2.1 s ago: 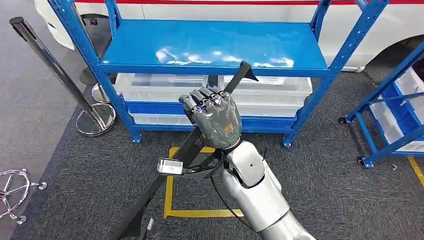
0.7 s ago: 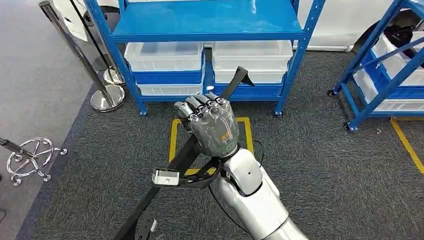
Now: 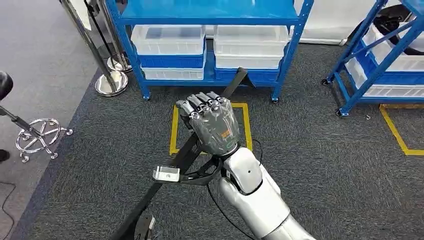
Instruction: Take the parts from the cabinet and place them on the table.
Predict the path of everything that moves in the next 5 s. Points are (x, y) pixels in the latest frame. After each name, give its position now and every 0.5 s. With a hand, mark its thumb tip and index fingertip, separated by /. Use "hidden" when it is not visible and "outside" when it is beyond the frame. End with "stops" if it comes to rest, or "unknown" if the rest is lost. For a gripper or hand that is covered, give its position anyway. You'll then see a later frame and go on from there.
long black plastic panel: (182, 158) (182, 158) (183, 158) (181, 161) (182, 162) (182, 163) (184, 164) stops
right robot hand: (195, 129)/(185, 115) (195, 127)/(185, 113) (196, 127)/(186, 115) (192, 131)/(179, 120) (190, 132)/(176, 123) (191, 133)/(177, 124) (192, 134)/(177, 125) (195, 136)/(180, 126) stops

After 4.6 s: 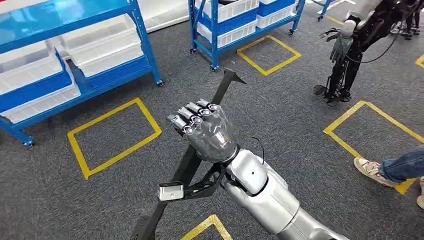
long black plastic panel: (187, 168) (186, 166) (185, 164) (184, 162) (183, 157) (184, 155) (183, 154) (182, 152) (182, 151) (183, 150) (192, 131)
right robot hand: (195, 139)/(179, 129) (194, 137)/(178, 127) (193, 134)/(177, 126) (193, 132)/(176, 124) (192, 128)/(174, 119) (193, 126)/(175, 117) (191, 124)/(174, 115) (190, 122)/(172, 113) (189, 121)/(171, 111) (191, 120)/(173, 110) (199, 103)/(181, 92)
standing person's hand: outside outside outside (356, 51)/(358, 57) (316, 35)/(318, 41) (282, 28)/(284, 34) (247, 24)/(249, 30) (211, 19)/(215, 25) (174, 18)/(178, 24) (140, 20)/(145, 26) outside

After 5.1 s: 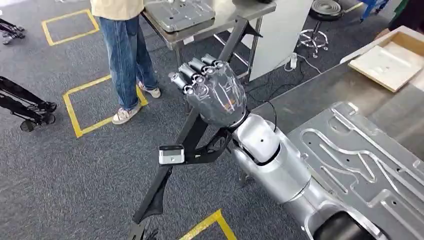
long black plastic panel: (194, 127) (209, 119) (221, 118) (244, 116) (248, 112) (252, 107) (257, 103) (263, 99) (265, 99) (265, 96) (269, 96)
right robot hand: (201, 99)/(183, 88) (217, 95)/(201, 83) (230, 93)/(215, 82) (254, 91)/(243, 82) (259, 88)/(248, 78) (264, 82)/(254, 71) (271, 76)/(261, 65) (277, 73)/(268, 62) (278, 73)/(268, 61) stops
seated person's left-side hand: outside outside outside outside outside outside (413, 67)/(409, 73) (393, 59)/(389, 65) (385, 54)/(382, 59) (382, 60)/(378, 66) (378, 57)/(374, 63)
seated person's right-side hand: outside outside outside outside outside outside (405, 75)/(402, 79) (385, 66)/(380, 71) (377, 61)/(372, 67) (375, 68)/(371, 72) (371, 65)/(366, 69)

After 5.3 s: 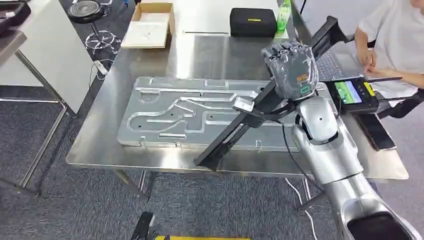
long black plastic panel: (272, 97) (280, 78) (276, 75) (272, 80) (268, 86) (266, 90) (264, 94) (261, 96) (263, 97) (261, 99) (264, 103)
right robot hand: (280, 73)/(270, 60) (296, 36)/(290, 20) (291, 29)/(283, 13) (282, 36)/(275, 20) (272, 49)/(265, 34) (268, 54)/(260, 40) (266, 58)/(258, 44) (264, 60)/(255, 47) (266, 62)/(258, 50) (262, 65)/(254, 52) (259, 70)/(243, 37)
seated person's left-side hand: (376, 61)/(372, 66) (373, 58)/(369, 64) (371, 56)/(367, 61) (368, 54)/(365, 60) (368, 56)/(364, 62) (367, 57)/(363, 63) (366, 58)/(362, 63) (374, 66)/(370, 72) (372, 66)/(368, 72) (368, 55)/(364, 62) (331, 39)/(325, 44)
seated person's right-side hand: (369, 68)/(364, 74) (371, 64)/(365, 69) (375, 67)/(369, 71) (367, 63)/(361, 68) (362, 64)/(356, 69) (360, 65)/(355, 70) (360, 65)/(355, 70) (367, 74)/(362, 79) (365, 74)/(360, 79) (368, 80)/(362, 84) (372, 73)/(360, 78)

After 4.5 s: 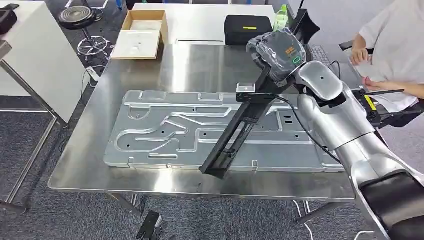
long black plastic panel: (261, 99) (264, 103) (266, 107) (267, 106) (262, 109) (261, 104) (264, 103) (266, 102) (276, 107) (275, 111) (270, 114)
right robot hand: (262, 65)/(254, 52) (259, 70)/(243, 37) (257, 74)/(236, 31) (261, 72)/(245, 26) (254, 72)/(255, 20) (260, 70)/(266, 18) (266, 68)/(274, 17) (274, 68)/(283, 14) (282, 68)/(290, 29) (281, 68)/(286, 42) (278, 71)/(281, 48)
seated person's left-side hand: (368, 55)/(364, 62) (331, 39)/(325, 44) (307, 29)/(300, 33) (305, 27)/(298, 29) (303, 26)/(296, 28) (310, 20)/(302, 22) (316, 20)/(307, 23) (316, 21)/(307, 23) (313, 18)/(304, 22) (312, 15)/(302, 21) (319, 16)/(309, 20)
seated person's right-side hand: (368, 80)/(362, 84) (372, 73)/(360, 78) (375, 67)/(360, 73) (370, 63)/(356, 70) (371, 75)/(365, 83) (369, 74)/(363, 82) (371, 78)/(367, 86) (364, 73)/(360, 81) (367, 77)/(364, 84) (367, 76)/(366, 83) (374, 90)/(371, 97)

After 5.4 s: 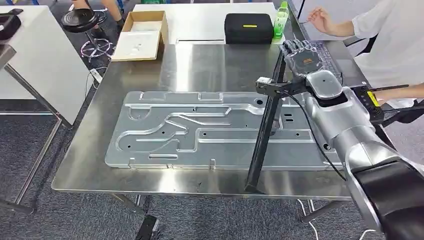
long black plastic panel: (268, 116) (270, 113) (271, 109) (274, 106) (276, 102) (278, 100) (279, 99) (280, 99) (280, 98) (280, 94) (283, 90)
right robot hand: (278, 72)/(280, 48) (278, 74)/(279, 41) (278, 76)/(279, 34) (278, 76)/(281, 27) (278, 73)/(285, 21) (279, 70)/(286, 19) (281, 69)/(289, 18) (282, 71)/(292, 18) (282, 70)/(292, 16) (286, 68)/(296, 11) (291, 68)/(303, 7)
seated person's left-side hand: (321, 10)/(309, 15) (311, 15)/(299, 19) (301, 20)/(289, 22) (286, 32)/(274, 37) (274, 46)/(264, 56) (279, 44)/(270, 55) (280, 44)/(272, 56) (281, 45)/(274, 57) (279, 42)/(271, 55) (277, 36)/(269, 49) (279, 29)/(270, 42)
seated person's right-side hand: (374, 93)/(371, 100) (381, 98)/(377, 107) (389, 102)/(384, 113) (393, 105)/(388, 117) outside outside outside outside outside outside outside

